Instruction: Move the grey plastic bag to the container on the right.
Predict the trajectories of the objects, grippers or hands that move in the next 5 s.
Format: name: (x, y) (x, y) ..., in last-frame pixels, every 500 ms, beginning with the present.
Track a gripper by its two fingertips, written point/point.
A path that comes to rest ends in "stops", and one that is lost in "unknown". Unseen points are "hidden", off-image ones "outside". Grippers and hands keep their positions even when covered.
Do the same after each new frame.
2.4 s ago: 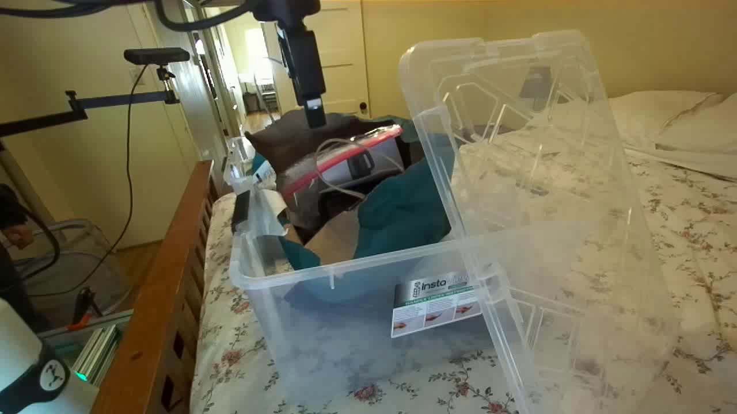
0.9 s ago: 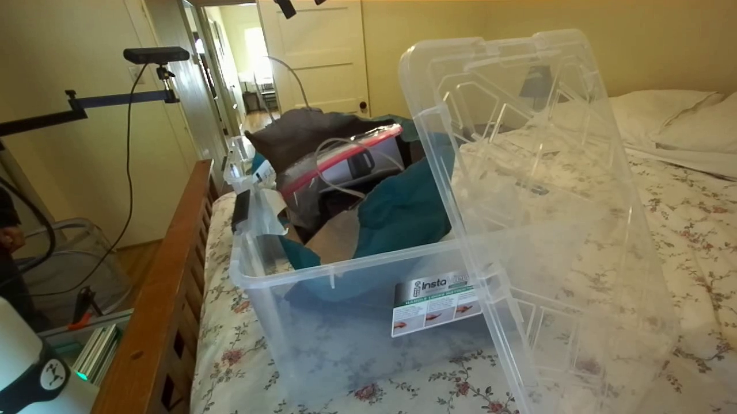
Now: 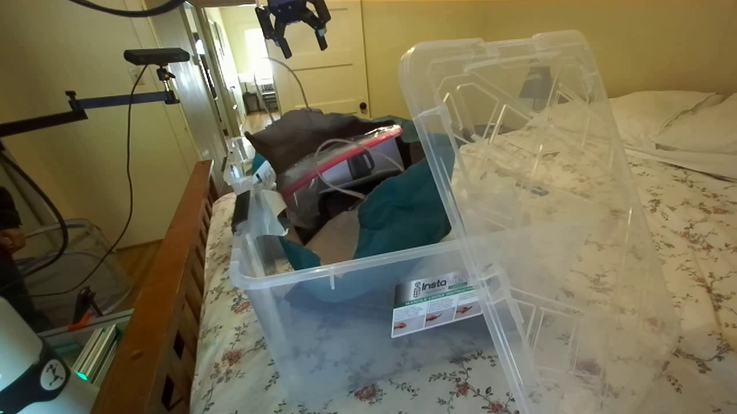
gripper: (325, 50)/(292, 58) (318, 98)/(288, 97) (321, 107)/(292, 105) (319, 132)/(289, 130) (320, 155)/(292, 153) (323, 140)/(296, 140) (327, 121)/(300, 124) (329, 147)/(302, 148) (320, 163)/(298, 162) (315, 163)/(308, 163) (313, 148)/(312, 148)

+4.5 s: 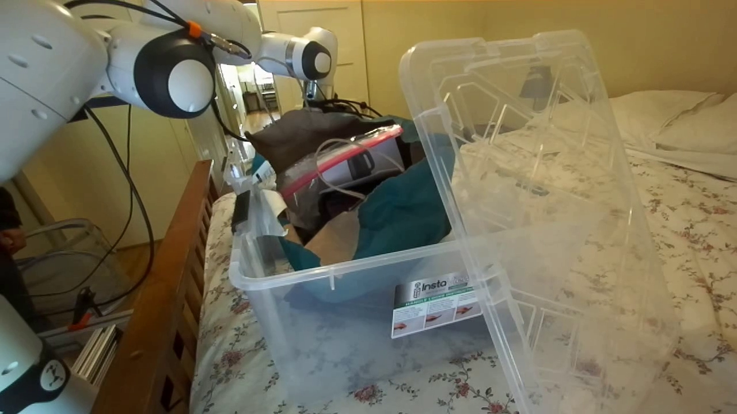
grey plastic bag: hidden hidden (282, 126) (291, 112) (314, 85) (321, 83) (340, 66) (330, 51) (267, 46) (217, 48) (270, 67)
gripper: (315, 163)/(308, 163) (313, 146)/(312, 146) (307, 103)/(307, 103) (316, 93)/(316, 93) (327, 39)/(327, 39) (329, 51)/(329, 51) (345, 19)/(345, 19) outside outside outside outside

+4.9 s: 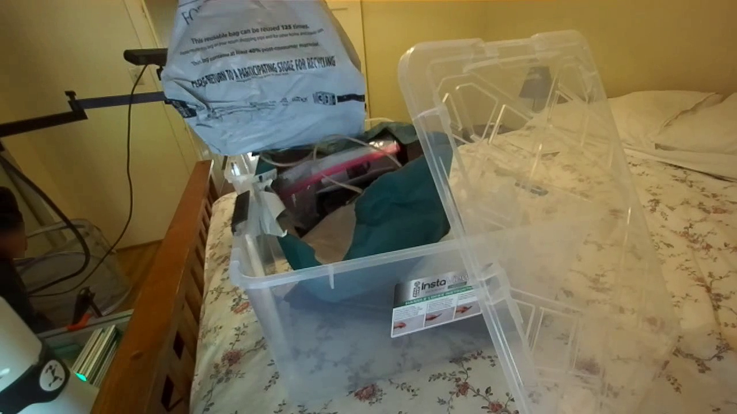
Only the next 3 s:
grey plastic bag: (264, 63) (310, 94) (329, 127) (325, 142) (318, 161) (316, 169) (326, 173)
gripper: outside outside (335, 1)/(335, 2) (330, 75)/(331, 76) (302, 148)/(302, 148) (297, 145)/(303, 147) outside/(271, 2)

